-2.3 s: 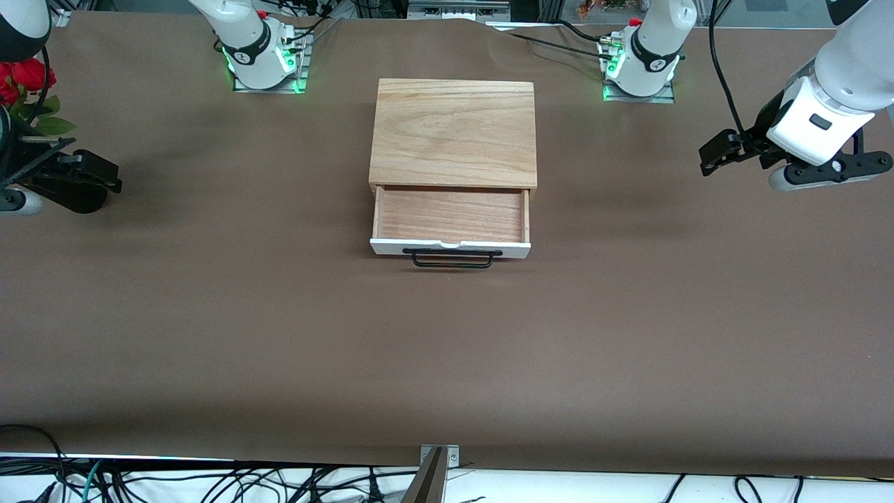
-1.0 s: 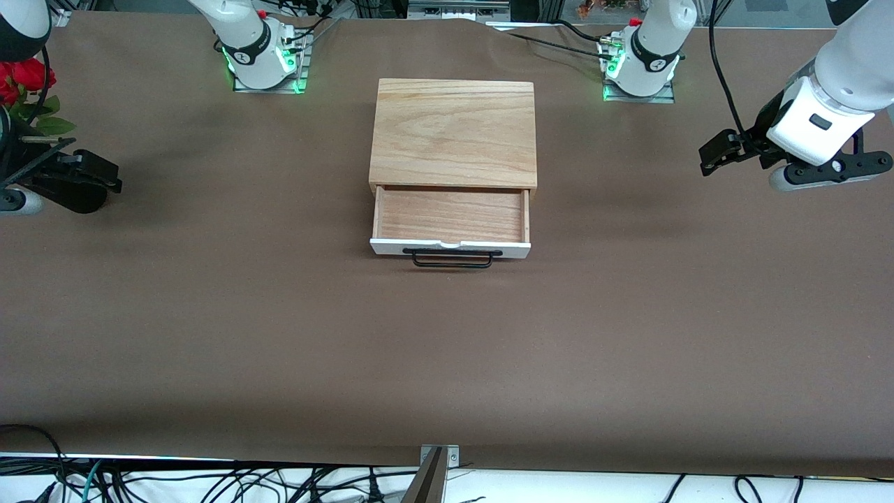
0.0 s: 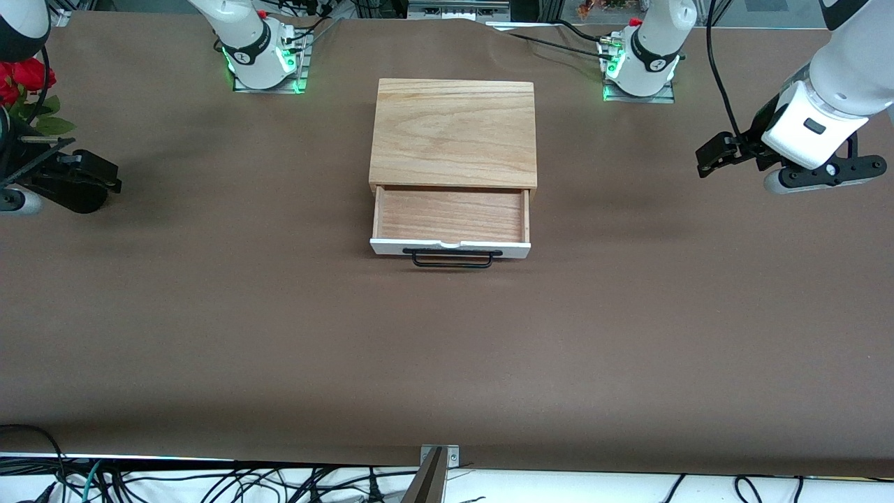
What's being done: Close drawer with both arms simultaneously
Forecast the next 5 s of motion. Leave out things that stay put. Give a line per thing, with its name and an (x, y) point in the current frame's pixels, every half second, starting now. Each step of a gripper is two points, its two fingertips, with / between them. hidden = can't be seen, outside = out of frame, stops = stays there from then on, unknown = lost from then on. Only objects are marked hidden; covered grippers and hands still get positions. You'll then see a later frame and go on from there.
robot's left gripper: (701, 172)/(755, 165) (708, 173)/(762, 165) (708, 173)/(762, 165) (706, 178)/(759, 170) (699, 181)/(753, 175) (646, 198)/(691, 203) (574, 221)/(611, 227) (515, 241)/(549, 245) (499, 251)/(524, 254) stops
robot's right gripper: (61, 189)/(118, 189) (60, 189)/(117, 189) (60, 189)/(116, 189) (76, 195)/(130, 194) (151, 220)/(197, 214) (246, 264)/(287, 253) (314, 280)/(352, 267) (335, 281)/(372, 267) (359, 278)/(395, 264) (375, 270)/(410, 254) (381, 265)/(416, 249)

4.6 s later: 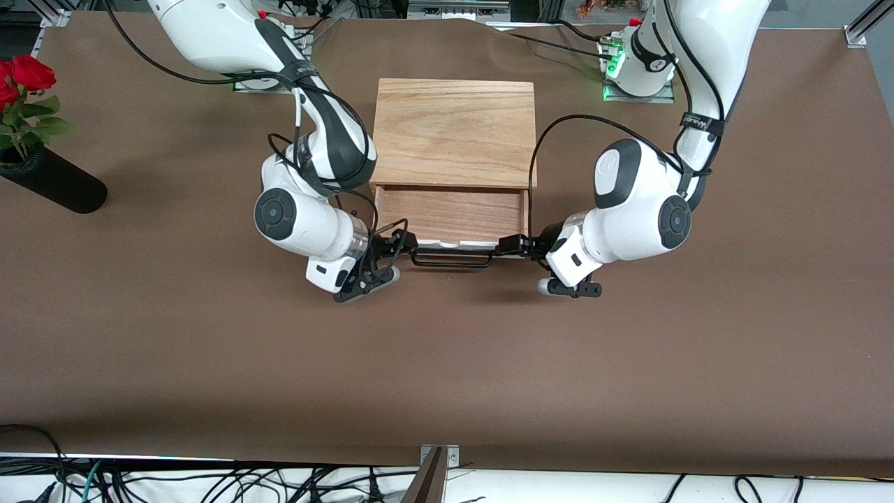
white-fronted wooden drawer with black handle: (451, 214) (451, 211) (451, 203) (452, 188) (453, 172) (453, 162) stops
robot's left gripper: (496, 251)/(528, 255) (493, 257)/(525, 261) (488, 253)/(521, 258) (488, 223)/(521, 229) (487, 198)/(520, 206) (489, 192)/(522, 199) (519, 213)/(553, 219) (620, 212)/(664, 221) (703, 179)/(760, 183) (717, 180)/(775, 182) (713, 177)/(770, 180)
robot's right gripper: (378, 268)/(413, 252) (381, 265)/(416, 249) (386, 256)/(421, 238) (392, 243)/(426, 225) (389, 221)/(422, 202) (385, 211)/(417, 192) (379, 215)/(412, 196) (334, 254)/(371, 237) (244, 276)/(286, 263) (99, 259)/(150, 254) (39, 203)/(103, 200)

